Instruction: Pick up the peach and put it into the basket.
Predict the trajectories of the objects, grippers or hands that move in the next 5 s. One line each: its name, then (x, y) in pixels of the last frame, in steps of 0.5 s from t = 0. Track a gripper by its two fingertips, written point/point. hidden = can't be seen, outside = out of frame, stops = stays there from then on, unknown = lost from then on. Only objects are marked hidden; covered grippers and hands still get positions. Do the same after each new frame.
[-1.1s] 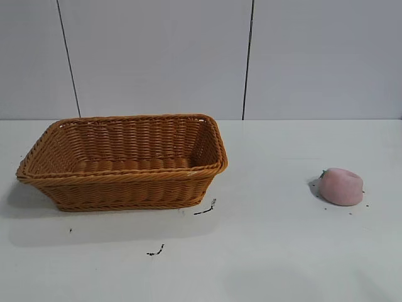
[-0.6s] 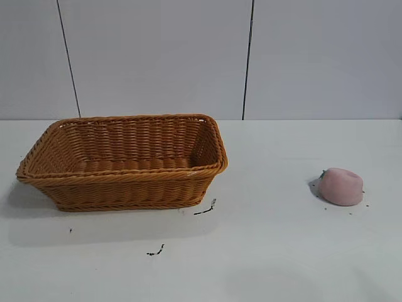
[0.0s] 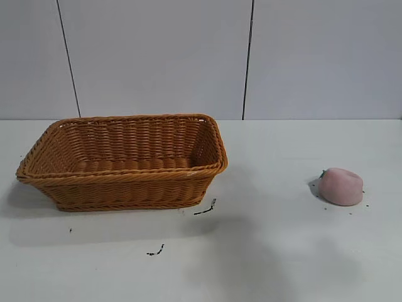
pink peach: (341, 187) (341, 187) (341, 187) (341, 187) (347, 163) (334, 88) (253, 52) (168, 98) (152, 151) (155, 160) (155, 160)
black gripper: outside (348, 108)/(401, 110) (326, 145)/(384, 144) (317, 180)/(364, 176) (334, 164)/(347, 154) (323, 91)/(335, 81) (243, 53)/(255, 43) (159, 101)/(171, 90) (134, 150)/(159, 135) (129, 137)/(181, 122) (198, 77)/(249, 74)

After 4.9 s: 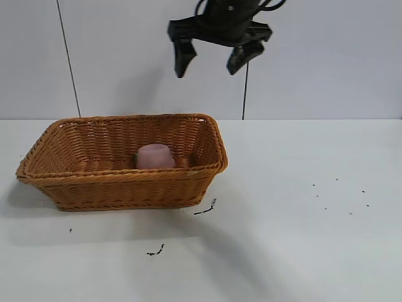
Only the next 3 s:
black gripper: (180, 77)/(231, 74) (290, 74)/(342, 76) (330, 67)/(378, 69) (388, 69)/(398, 72) outside outside outside

